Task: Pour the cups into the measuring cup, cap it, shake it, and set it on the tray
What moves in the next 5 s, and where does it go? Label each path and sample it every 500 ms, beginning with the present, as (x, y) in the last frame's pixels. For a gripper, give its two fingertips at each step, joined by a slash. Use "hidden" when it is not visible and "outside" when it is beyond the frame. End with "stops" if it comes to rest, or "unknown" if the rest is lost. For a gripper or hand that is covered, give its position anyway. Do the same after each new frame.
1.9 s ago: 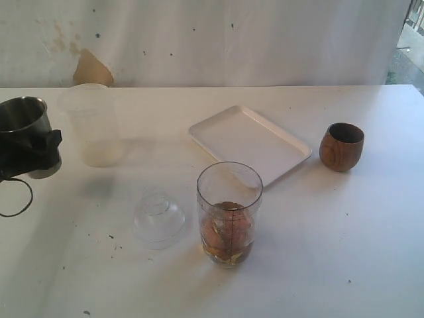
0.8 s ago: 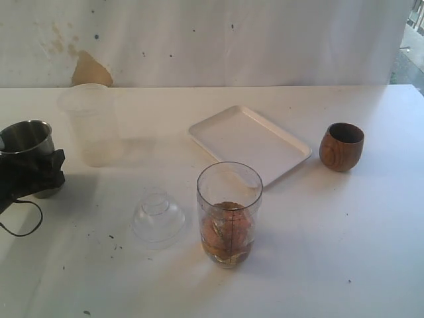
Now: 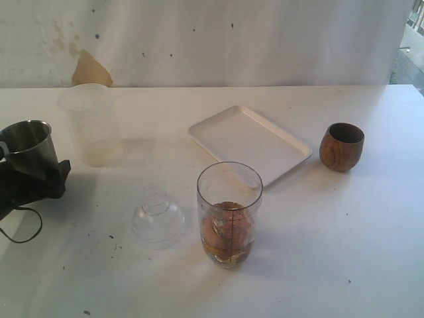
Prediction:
translucent plastic tub: (92, 125) (92, 125) (92, 125) (92, 125) (92, 125) (92, 125) (91, 127) (93, 121) (110, 107) (113, 126) (116, 146)
robot's left gripper: (19, 164)/(68, 165) outside/(52, 190) outside/(49, 168) outside/(7, 46) (65, 71)/(105, 75) (93, 100)/(128, 114) (103, 114)/(134, 125) (113, 117)/(116, 119) (166, 134)/(169, 136) (139, 163)/(142, 165) (137, 152)/(153, 159)

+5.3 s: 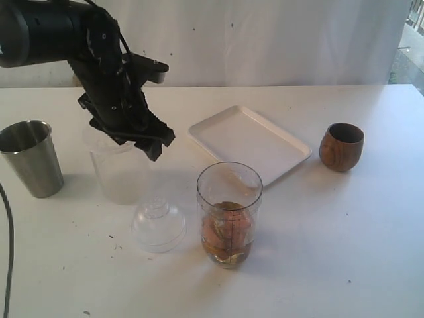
clear domed lid: (158, 223) (158, 223) (158, 223) (158, 223) (158, 223) (158, 223) (158, 223) (143, 212) (135, 167) (182, 151) (219, 179)
robot's left gripper: (130, 141)/(160, 155) (114, 90)/(150, 105) (120, 183)/(150, 204) (133, 196)/(173, 219) (142, 190)/(178, 205) (140, 200)/(176, 214) (148, 202)/(176, 214) (129, 200)/(152, 213) (97, 132)/(125, 147) (166, 120)/(192, 136) (203, 129)/(230, 145)

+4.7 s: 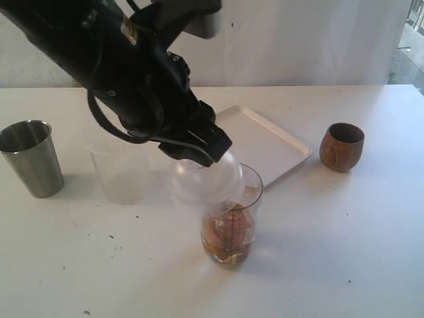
clear domed lid: (207, 181) (227, 178) (229, 175) (230, 178) stops
robot's left gripper: (190, 141)/(216, 159) (208, 143)/(234, 160) (216, 139)/(241, 156) (220, 146)/(246, 165) (220, 139)/(252, 164) (236, 119)/(237, 120) (243, 144)/(243, 144) (242, 157)/(242, 157) (242, 160)/(242, 160) (244, 155)/(244, 155) (240, 134)/(240, 134)

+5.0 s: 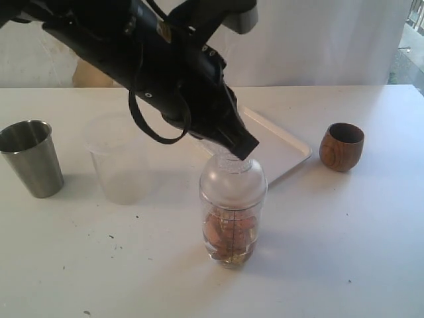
clear domed lid: (233, 178) (233, 178) (233, 178) (233, 178) (233, 178) (233, 178) (233, 178) (233, 178) (235, 177) (241, 176) (242, 176)
clear measuring cup: (231, 216) (231, 216) (231, 216) (231, 216) (231, 216) (231, 216) (231, 216) (231, 216) (233, 216) (239, 215) (240, 215)
robot's left gripper: (240, 134)/(240, 134) (227, 153)/(227, 153) (232, 148)/(232, 148) (238, 124)/(239, 125) (226, 72)/(288, 115) (146, 143)/(196, 200) (73, 44)/(148, 73) (122, 158)/(174, 208) (181, 202)/(227, 253) (213, 193)/(259, 241) (220, 180)/(265, 229)

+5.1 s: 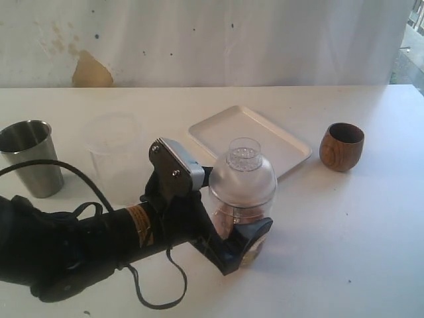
clear domed lid: (242, 176) (242, 176) (251, 176) (262, 157) (259, 113) (233, 94) (218, 91) (189, 63) (144, 12) (40, 9) (43, 30)
clear measuring cup: (240, 215) (240, 215) (248, 215) (259, 202) (258, 168) (234, 152) (219, 149) (189, 120) (144, 68) (29, 69) (18, 83)
robot's left gripper: (224, 177)/(270, 224) (233, 178)/(279, 221) (235, 187)/(279, 229) (253, 133)/(295, 177) (250, 135)/(290, 177) (230, 128)/(266, 165) (207, 118)/(245, 147) (205, 119)/(245, 152) (159, 51)/(207, 84) (10, 40)/(66, 75) outside/(46, 90)

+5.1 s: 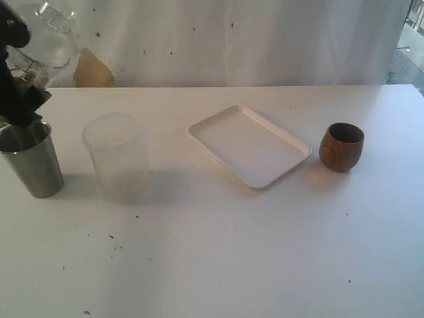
clear domed lid: (44, 34) (54, 47) (64, 61) (72, 73) (71, 79) (67, 82) (74, 51) (77, 29) (63, 52) (57, 72) (57, 80)
clear measuring cup: (16, 86) (21, 80) (26, 73) (30, 68) (29, 67) (25, 67) (34, 62) (39, 55) (20, 52) (16, 59) (17, 61)
robot's left gripper: (1, 50)/(45, 94) (18, 63)/(42, 114) (31, 65)/(40, 118) (34, 37)/(35, 92) (37, 35)/(29, 89) (25, 37)/(14, 89) (60, 0)/(74, 62) (35, 5)/(74, 58) (18, 14)/(29, 72) (21, 24)/(18, 79) (24, 26)/(16, 79)

